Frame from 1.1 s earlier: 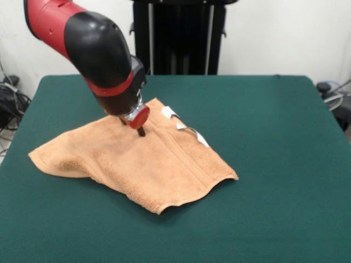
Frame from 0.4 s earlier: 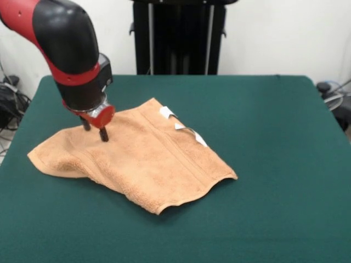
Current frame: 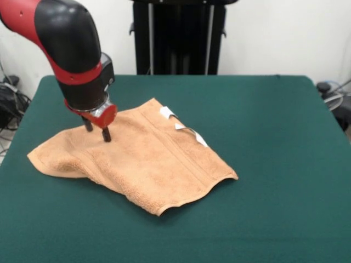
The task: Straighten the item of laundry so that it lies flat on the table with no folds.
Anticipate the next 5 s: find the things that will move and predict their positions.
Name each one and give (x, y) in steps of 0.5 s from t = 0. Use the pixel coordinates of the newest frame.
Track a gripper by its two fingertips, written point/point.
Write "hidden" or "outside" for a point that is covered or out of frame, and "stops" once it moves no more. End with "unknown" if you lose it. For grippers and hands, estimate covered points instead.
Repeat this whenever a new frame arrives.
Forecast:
robot gripper: (90, 130)/(108, 141) (90, 129)/(109, 139) (92, 112)/(110, 122) (96, 116)/(114, 126) (100, 119)/(119, 127) (105, 117)/(125, 125) (118, 120)/(139, 127) stops

